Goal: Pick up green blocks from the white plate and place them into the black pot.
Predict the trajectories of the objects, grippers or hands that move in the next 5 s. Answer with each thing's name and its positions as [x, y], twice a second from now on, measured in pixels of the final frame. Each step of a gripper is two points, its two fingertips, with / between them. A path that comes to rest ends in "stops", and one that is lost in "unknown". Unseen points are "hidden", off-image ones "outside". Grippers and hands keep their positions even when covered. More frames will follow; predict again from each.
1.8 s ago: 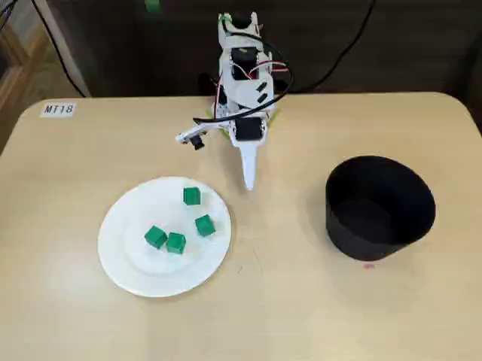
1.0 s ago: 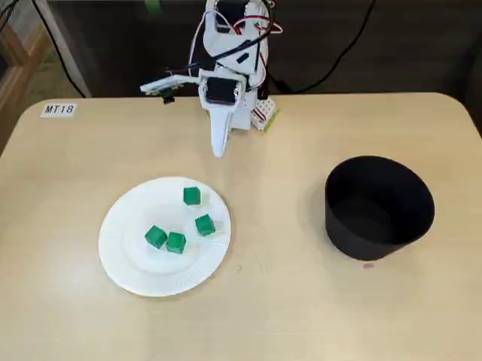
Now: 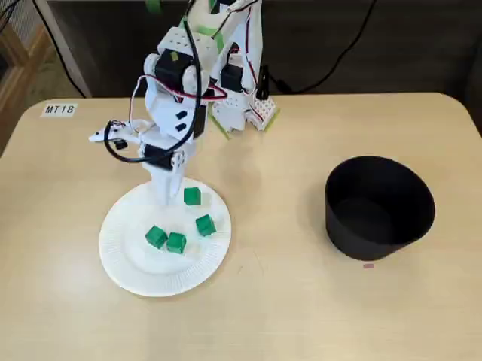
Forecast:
green block: [156, 237] [156, 237] [157, 237] [167, 227] [177, 217] [300, 205] [377, 210] [381, 219] stops
gripper: [169, 199]/[162, 206] [161, 209]/[142, 233] [166, 216]/[145, 240] [160, 241]/[148, 252] [136, 240]/[126, 248] [349, 203]/[357, 206] [387, 205]/[398, 207] [355, 190]/[367, 194] [196, 190]/[196, 190] [181, 210]/[181, 210] [180, 221]/[173, 242]

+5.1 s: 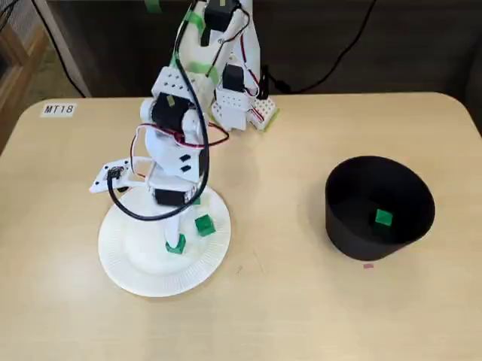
green block: [175, 243] [175, 243] [173, 245] [193, 241] [300, 217] [353, 197] [372, 212] [371, 235] stops
gripper: [181, 223]/[174, 245] [177, 229]/[169, 253] [173, 243]/[168, 257] [162, 243]/[158, 254] [281, 226]/[287, 231] [374, 200]/[385, 203] [365, 191]/[389, 197] [264, 194]/[264, 194] [213, 206]/[213, 206] [201, 210]/[202, 239] [200, 213]/[200, 244]

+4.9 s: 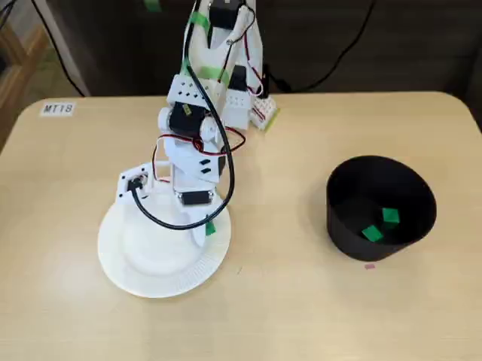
green block: [372, 235] [372, 235] [372, 235] [370, 236] [368, 236] [366, 238] [364, 239] stops
green block: [205, 226] [205, 226] [200, 227] [269, 224] [337, 221] [378, 219] [376, 221] stops
gripper: [201, 213]/[201, 243] [199, 219]/[199, 237] [195, 223]/[195, 233] [344, 207]/[353, 209] [374, 195]/[384, 195] [350, 201]/[362, 204] [226, 191]/[226, 191] [187, 185]/[187, 185] [182, 191]/[181, 198] [184, 190]/[180, 221] [181, 191]/[178, 223]

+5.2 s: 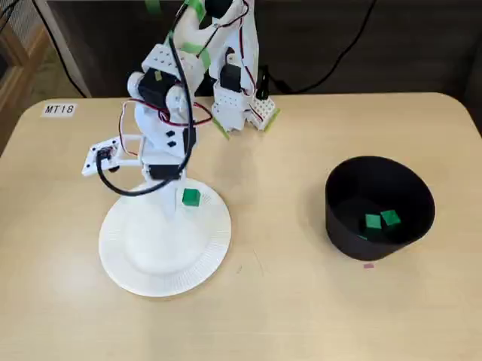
green block: [373, 223] [373, 223] [373, 223] [373, 223] [373, 223] [373, 223] [373, 223] [373, 226] [372, 238] stops
green block: [191, 197] [191, 197] [192, 198] [192, 198] [191, 191] [224, 210] [294, 198] [375, 176] [373, 214] stops
gripper: [173, 195]/[171, 212] [183, 179]/[181, 198] [196, 180]/[193, 207] [196, 178]/[193, 205] [196, 180]/[194, 192] [179, 201]/[176, 210] [374, 182]/[384, 180] [379, 171]/[388, 168] [374, 173]/[398, 167] [273, 141]/[273, 141] [260, 156]/[260, 156]

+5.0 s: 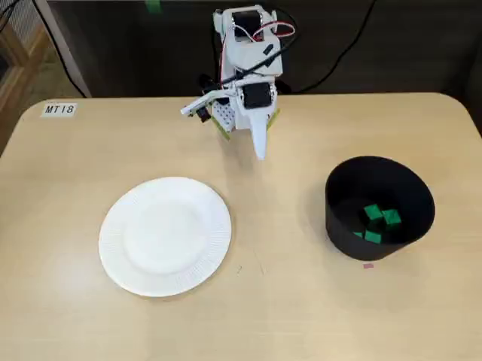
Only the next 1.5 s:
gripper: [260, 156]/[260, 156] [255, 173]/[255, 173] stops

